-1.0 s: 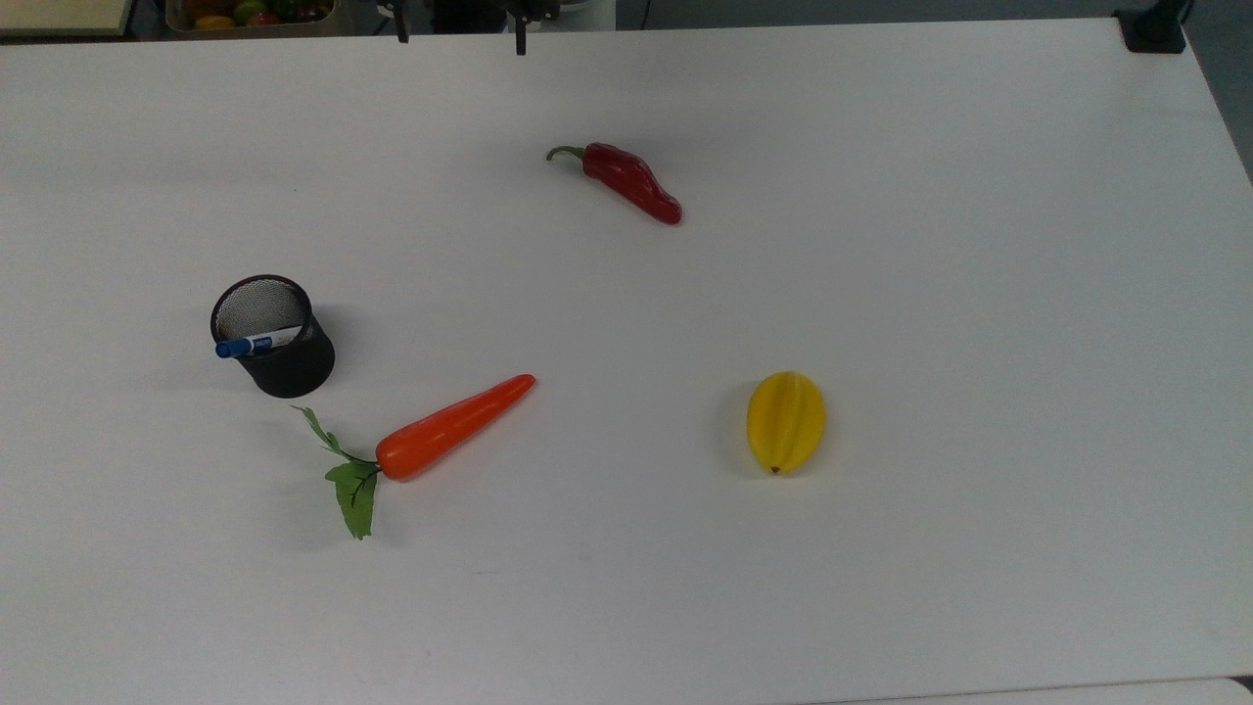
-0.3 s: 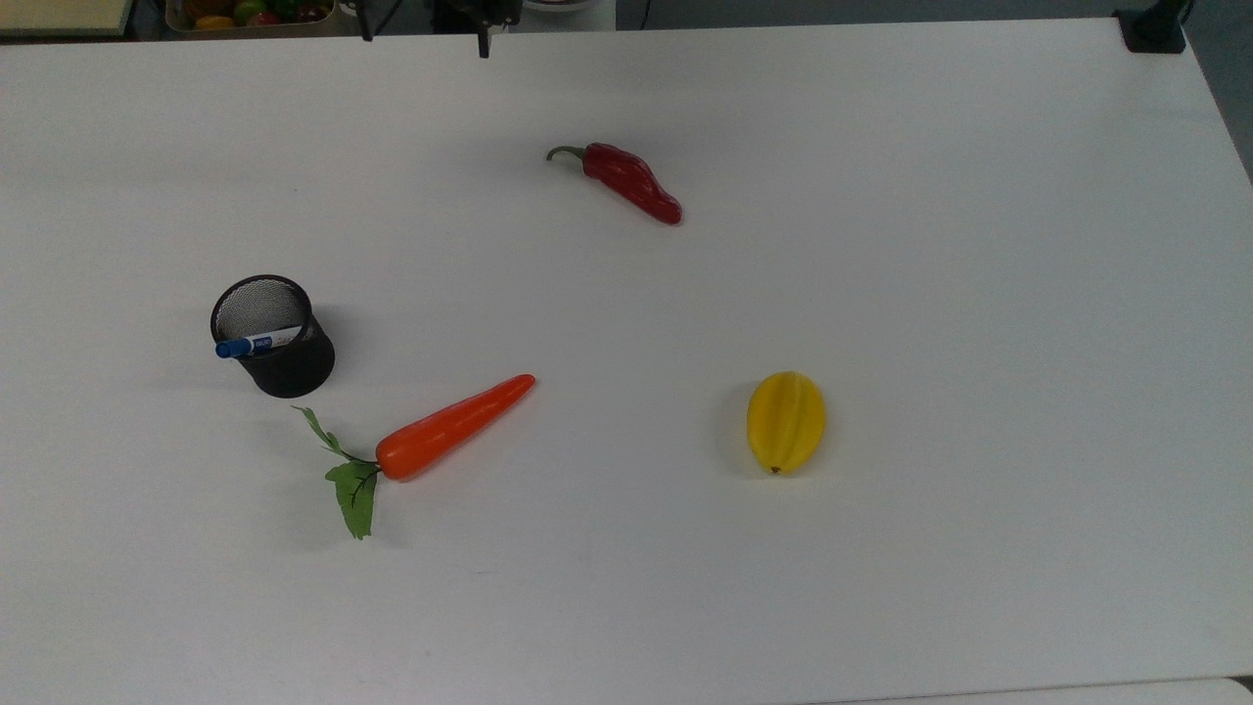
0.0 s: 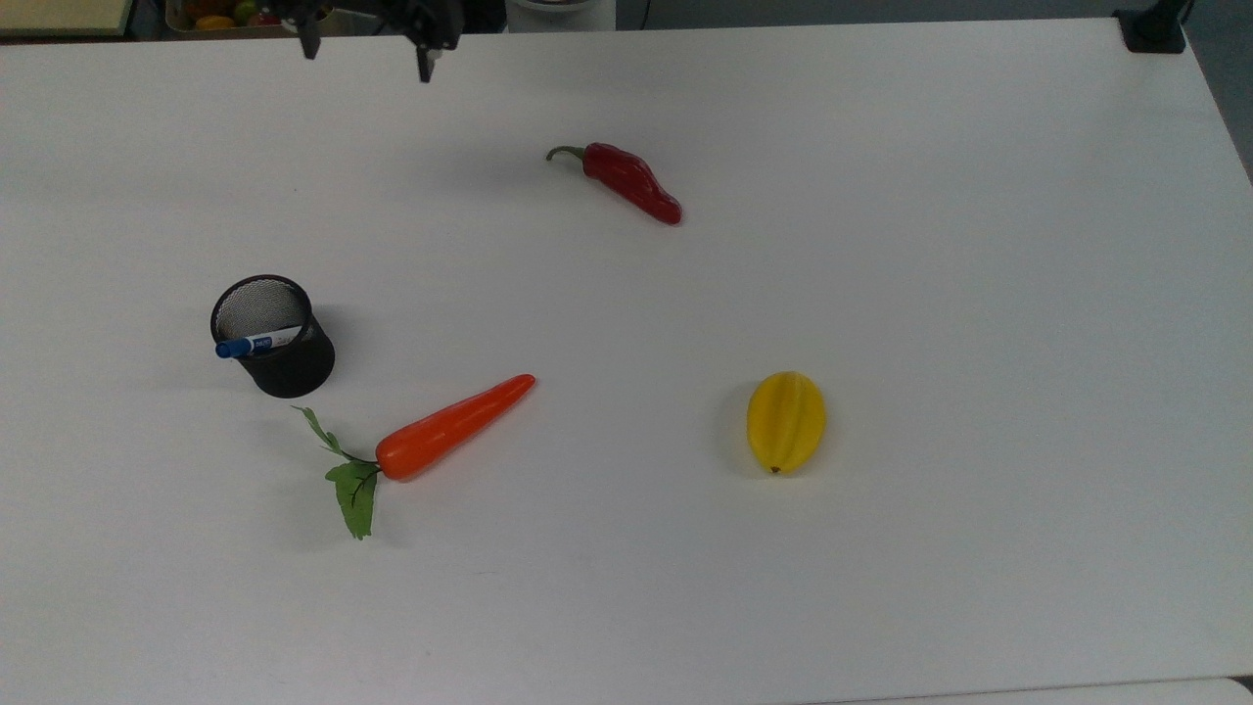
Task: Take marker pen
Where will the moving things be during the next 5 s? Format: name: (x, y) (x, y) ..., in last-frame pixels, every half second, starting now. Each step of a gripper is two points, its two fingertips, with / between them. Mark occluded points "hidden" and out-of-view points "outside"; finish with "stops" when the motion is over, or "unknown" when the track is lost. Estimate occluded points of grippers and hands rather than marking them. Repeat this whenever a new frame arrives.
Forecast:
blue and white marker pen: (264, 341) (264, 341) (264, 341) (264, 341) (263, 339) (254, 339) (200, 302) (254, 258) (415, 243) (496, 235) (545, 247)
gripper: (316, 54)/(420, 75) (204, 150)/(303, 181) (178, 271)/(263, 306) (198, 331)/(249, 351) (211, 346)/(242, 359) (210, 349)/(228, 357) (150, 302)/(170, 311) (171, 245)/(192, 253) (396, 251)/(417, 256) (508, 253)/(528, 256) (535, 269)/(554, 271)

